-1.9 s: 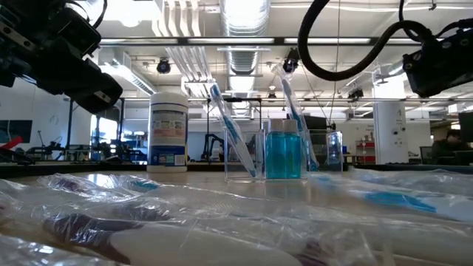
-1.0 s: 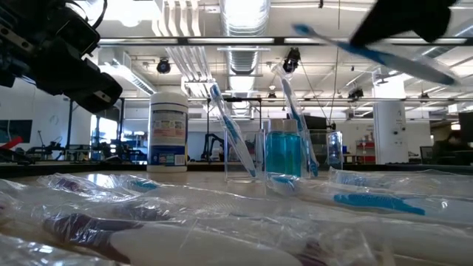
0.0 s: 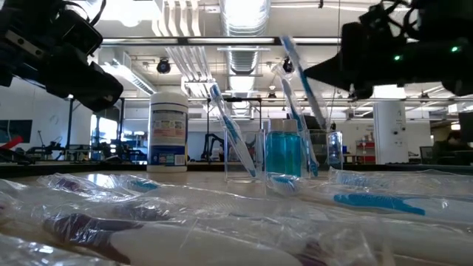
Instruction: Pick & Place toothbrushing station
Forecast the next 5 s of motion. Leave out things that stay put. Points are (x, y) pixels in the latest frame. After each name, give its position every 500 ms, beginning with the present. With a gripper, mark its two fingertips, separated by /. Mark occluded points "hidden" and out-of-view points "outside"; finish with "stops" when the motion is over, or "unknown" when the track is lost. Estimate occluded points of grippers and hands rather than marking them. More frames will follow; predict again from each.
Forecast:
wrapped blue and white toothbrush: (305, 81) (293, 108) (296, 112) (298, 117) (301, 123) (304, 128) stops
robot's left gripper: (120, 79)/(119, 78) (125, 81)/(124, 80) (125, 82)/(124, 80) (125, 81)/(124, 80) (125, 81)/(124, 81) (124, 81)/(124, 80) (123, 80)/(123, 79) (117, 75)/(116, 74) (111, 72)/(109, 71) (106, 70)/(104, 69) (105, 71)/(104, 70)
robot's right gripper: (303, 74)/(303, 74) (290, 96)/(290, 96) (292, 99)/(292, 99) (297, 105)/(297, 105) (298, 110)/(301, 113) (299, 76)/(304, 82) (312, 52)/(312, 52) (379, 36)/(379, 36) (448, 66)/(445, 73) outside outside

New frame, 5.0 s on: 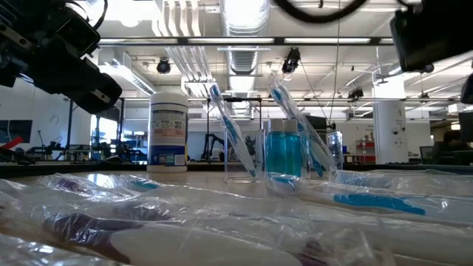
wrapped blue toothbrush with white head: (429, 182) (426, 183) (419, 159) (378, 100) (299, 46) (242, 13) (234, 8) (226, 5) (222, 4) (220, 2) (183, 16)
wrapped blue toothbrush with white head: (425, 194) (418, 196) (414, 198) stops
robot's left gripper: (105, 71)/(104, 70) (105, 72)/(104, 71) (105, 72)/(104, 71) (108, 56)/(107, 55) outside outside outside outside outside outside outside
robot's right gripper: outside outside outside (367, 80)/(368, 81) (255, 3)/(255, 4) outside outside outside outside outside outside

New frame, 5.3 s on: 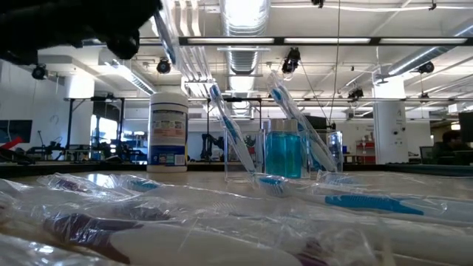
wrapped blue toothbrush with white head: (162, 24) (201, 51) (226, 75) (231, 93) (235, 112) (230, 116) (223, 118) stops
robot's left gripper: (159, 1)/outside (207, 38)/(207, 37) (236, 82)/(237, 81) (240, 106)/(241, 105) (238, 106)/(242, 102) (229, 83)/(233, 77) (207, 33)/(209, 26) (189, 39)/(189, 38) (211, 54)/(211, 54) (213, 26)/(213, 25) outside
robot's right gripper: outside (296, 1)/(296, 2) (323, 20)/(323, 20) (317, 12)/(317, 12) (318, 14)/(318, 14) (318, 14)/(318, 14) (318, 12)/(318, 12) (315, 9)/(315, 9) (314, 11)/(314, 11) (314, 11)/(314, 11) (318, 13)/(318, 13)

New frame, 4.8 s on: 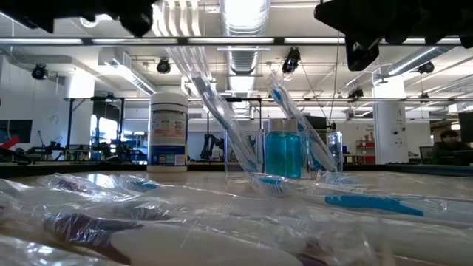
wrapped blue toothbrush with white head: (414, 198) (414, 198) (414, 198) (414, 198) (414, 198) (414, 198) (416, 194) (420, 187) (410, 112) (373, 7) (299, 21)
robot's left gripper: outside (104, 0)/outside (96, 22)/(94, 21) (93, 15)/(92, 14) (99, 22)/(98, 21) (99, 23)/(98, 23) (99, 24)/(98, 23) (99, 24)/(97, 23) (98, 23)/(97, 22) (100, 26)/(98, 24) (121, 20)/(113, 12)
robot's right gripper: (314, 12)/(314, 12) outside (361, 32)/(361, 33) (426, 61)/(426, 62) outside outside outside outside outside (353, 6)/(353, 7) (246, 18)/(246, 19)

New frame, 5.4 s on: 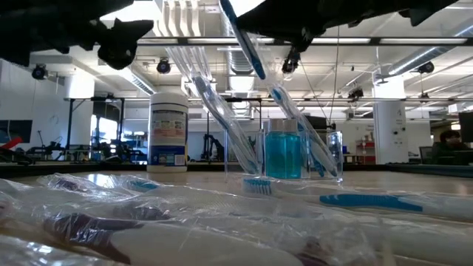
wrapped blue toothbrush with white head: (225, 120) (225, 120) (225, 120) (225, 120) (226, 121) (230, 123) (235, 126) (240, 128) (244, 130) stops
wrapped blue toothbrush with white head: (240, 31) (224, 24) (219, 25) (216, 19) (209, 16) (215, 38) (222, 61) (227, 86) (232, 107) (234, 121) (232, 122)
robot's left gripper: (152, 17)/outside outside outside outside outside (181, 43)/(180, 42) (222, 54)/(222, 53) (235, 79)/(235, 78) (238, 111)/(239, 111) (237, 114)/(240, 112) (228, 103)/(232, 97)
robot's right gripper: (237, 22)/(237, 22) (221, 11)/(221, 12) (217, 14)/(217, 15) (217, 10)/(217, 11) (224, 22)/(226, 28) outside outside stops

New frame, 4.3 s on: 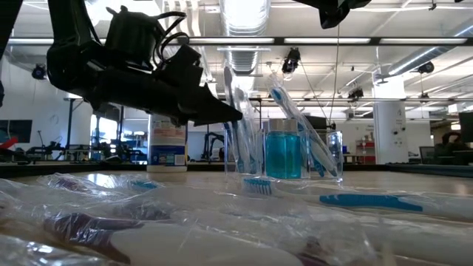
wrapped blue and white toothbrush: (369, 200) (369, 200) (369, 200) (369, 200) (369, 200) (369, 200) (369, 200) (369, 200) (369, 199) (359, 179) (334, 113)
robot's left gripper: (240, 116)/(241, 116) (231, 110)/(235, 106) (212, 83)/(213, 75) (146, 26)/(137, 14) (89, 23)/(89, 23) (85, 59)/(84, 58) (86, 59)/(85, 59) (87, 61)/(86, 60) stops
robot's right gripper: outside outside outside outside (296, 41)/(296, 41) (346, 70)/(346, 70) (354, 89)/(352, 97) (342, 171)/(342, 167) (346, 209)/(344, 201) (340, 203)/(340, 203) (293, 61)/(293, 61)

